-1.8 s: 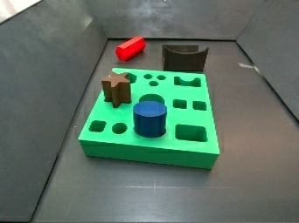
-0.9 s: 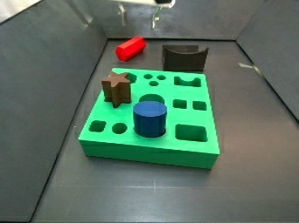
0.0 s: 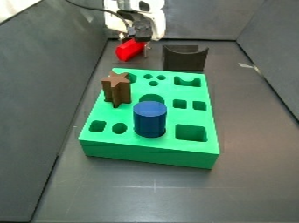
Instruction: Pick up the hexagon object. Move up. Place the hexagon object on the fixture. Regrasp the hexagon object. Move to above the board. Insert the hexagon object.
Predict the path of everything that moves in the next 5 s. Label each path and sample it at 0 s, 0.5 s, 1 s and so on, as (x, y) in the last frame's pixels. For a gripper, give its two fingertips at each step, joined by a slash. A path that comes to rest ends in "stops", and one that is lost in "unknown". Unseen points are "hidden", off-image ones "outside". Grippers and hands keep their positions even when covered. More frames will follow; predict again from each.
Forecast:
red hexagonal prism: (131, 49) (131, 49) (131, 45) (130, 40) (129, 29) (128, 14) (126, 0) (143, 4) (160, 8) (175, 7) (183, 2)
gripper: (146, 56)/(126, 50) (140, 53)/(131, 51) (140, 53)/(131, 50) (139, 51)/(130, 48) (140, 37)/(130, 34) (140, 20)/(129, 19) outside (153, 8)/(140, 8) (169, 12)/(156, 13) (182, 14)/(169, 14) (193, 3)/(179, 4)

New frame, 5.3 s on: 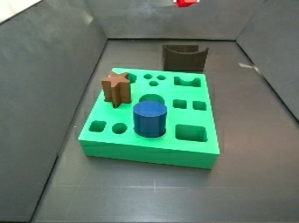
red hexagonal prism: (186, 0) (186, 3) (184, 25) (184, 41) (184, 46) stops
gripper: (194, 3)/(180, 3) (193, 7)/(180, 7) (190, 34)/(178, 34) (190, 53)/(178, 52) (195, 53)/(173, 53) (201, 40)/(174, 39) (205, 19)/(176, 19) (212, 1)/outside (214, 3)/outside (212, 2)/outside outside

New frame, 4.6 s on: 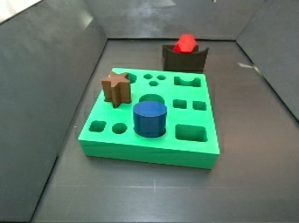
red hexagonal prism: (184, 48) (184, 48) (184, 48) (184, 48) (184, 48) (184, 48) (184, 48) (184, 48) (187, 35) (191, 19) (195, 3)
gripper: (212, 2)/outside outside outside outside (203, 12)/(172, 11) (199, 33)/(171, 34) (197, 49)/(171, 50) (198, 49)/(171, 50) (195, 42)/(182, 41) (203, 17)/(189, 15) outside

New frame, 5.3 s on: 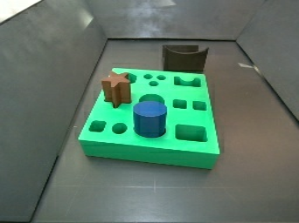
red hexagonal prism: hidden hidden hidden hidden (148, 0) (150, 1) (153, 2) (153, 18) (139, 35) (128, 50) (122, 57)
gripper: outside outside outside outside outside outside outside (164, 9)/(144, 6) (149, 32)/(133, 28) (134, 50)/(122, 45) (127, 55)/(116, 51)

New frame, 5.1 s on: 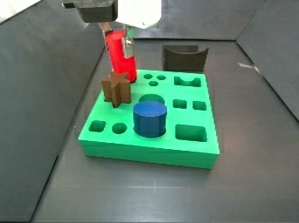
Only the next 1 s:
gripper: (127, 55)/(116, 51) (128, 55)/(116, 51) (128, 61)/(115, 57)

